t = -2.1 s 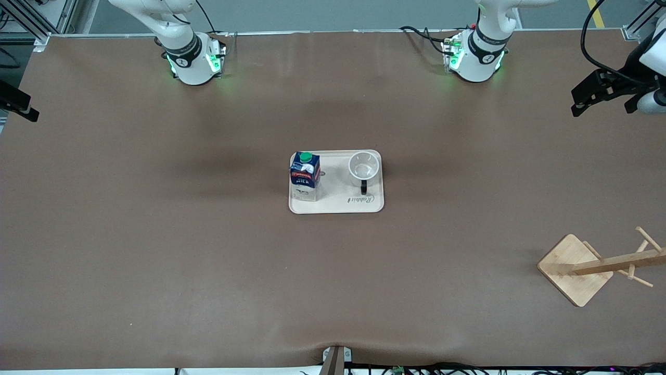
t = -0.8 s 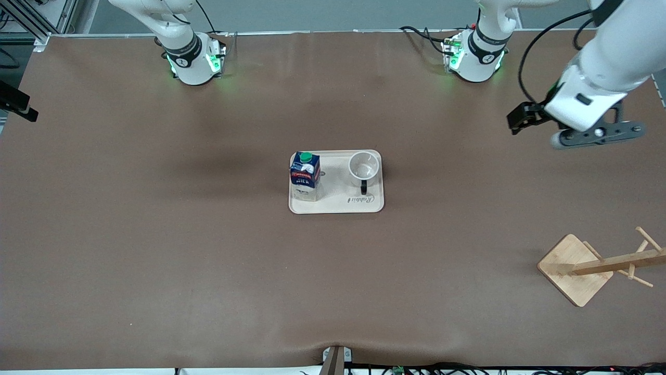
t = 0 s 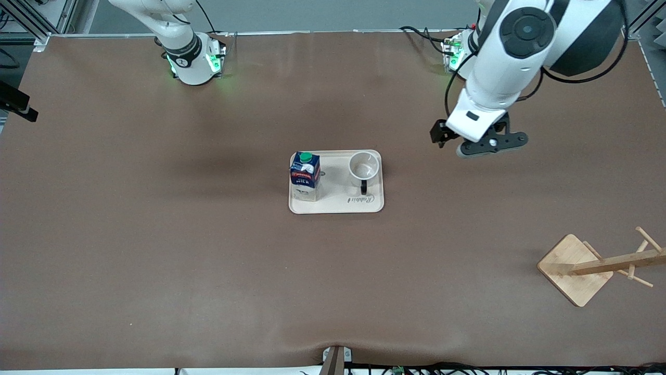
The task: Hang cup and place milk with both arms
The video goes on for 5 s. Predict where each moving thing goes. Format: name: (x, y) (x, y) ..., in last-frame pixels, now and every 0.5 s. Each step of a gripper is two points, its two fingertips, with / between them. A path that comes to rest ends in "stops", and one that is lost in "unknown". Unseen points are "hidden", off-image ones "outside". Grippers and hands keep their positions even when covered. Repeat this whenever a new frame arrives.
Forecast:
white smiley mug: (364, 168) (364, 168) (364, 168) (364, 168) (364, 168) (364, 168) (367, 174) (373, 187) (423, 204) (488, 203) (556, 200)
robot's left gripper: (442, 144)/(478, 138) (407, 142)/(441, 134) (379, 137)/(410, 130) (366, 144)/(394, 139) (363, 157)/(387, 154) (363, 164)/(383, 163) (371, 171)/(375, 170) (386, 184)/(387, 184) (436, 200)/(439, 200) (522, 202)/(524, 202) (583, 202)/(586, 202)
robot's right gripper: outside/(34, 117) outside/(34, 118) outside/(33, 118) outside/(44, 127) (13, 151)/(57, 152) (46, 162)/(84, 162) (70, 160)/(104, 160) (89, 155)/(122, 159) (147, 153)/(181, 160) (255, 155)/(287, 163) (282, 160)/(312, 169)

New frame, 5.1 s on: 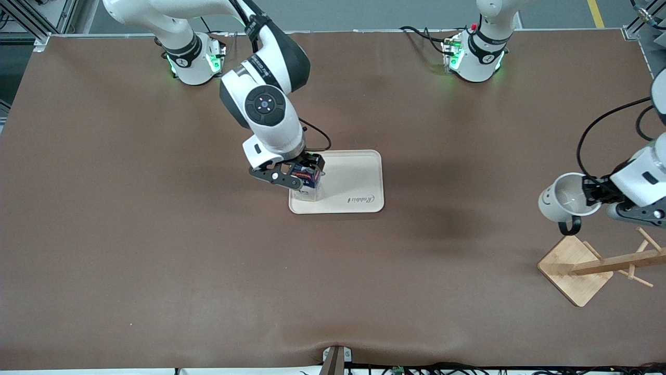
white smiley mug: (566, 199) (597, 196) (615, 199) (628, 203) (638, 208) (639, 216) (632, 228) (624, 240) stops
blue and white milk carton: (305, 175) (305, 175) (296, 177) (254, 177) (181, 176) (139, 177) (139, 173) (139, 169) (141, 165) stops
robot's left gripper: (589, 202)/(592, 202) (627, 200)/(630, 201) (638, 207)/(641, 208) (657, 211)/(661, 212) outside outside (659, 220)/outside (653, 208)/outside (645, 190)/outside (621, 186)/outside (604, 182)/(649, 179)
robot's right gripper: (284, 160)/(314, 169) (288, 160)/(316, 169) (293, 165)/(310, 172) (247, 163)/(263, 171) (143, 166)/(161, 173) (96, 164)/(112, 171) (106, 163)/(120, 168) (114, 157)/(128, 161) (107, 154)/(134, 161) (85, 148)/(116, 155) (47, 166)/(84, 172)

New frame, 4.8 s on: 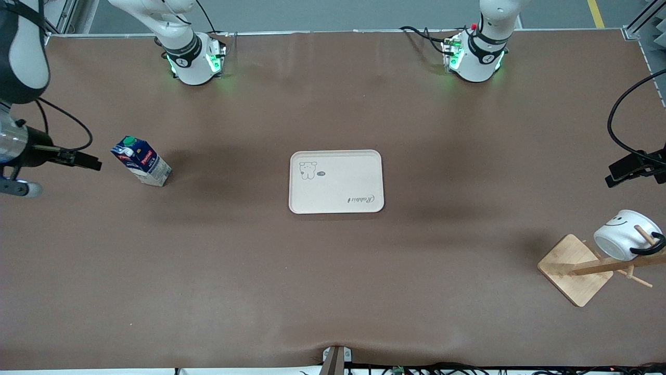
robot's left gripper: (610, 183)/(655, 179) (596, 179)/(643, 177) (592, 162)/(644, 158) (591, 141)/(641, 137) (591, 130)/(640, 125) stops
robot's right gripper: (63, 159)/(98, 166) (37, 166)/(69, 173) (39, 154)/(71, 161) (19, 138)/(53, 145) (36, 118)/(83, 123) (21, 119)/(65, 119) stops

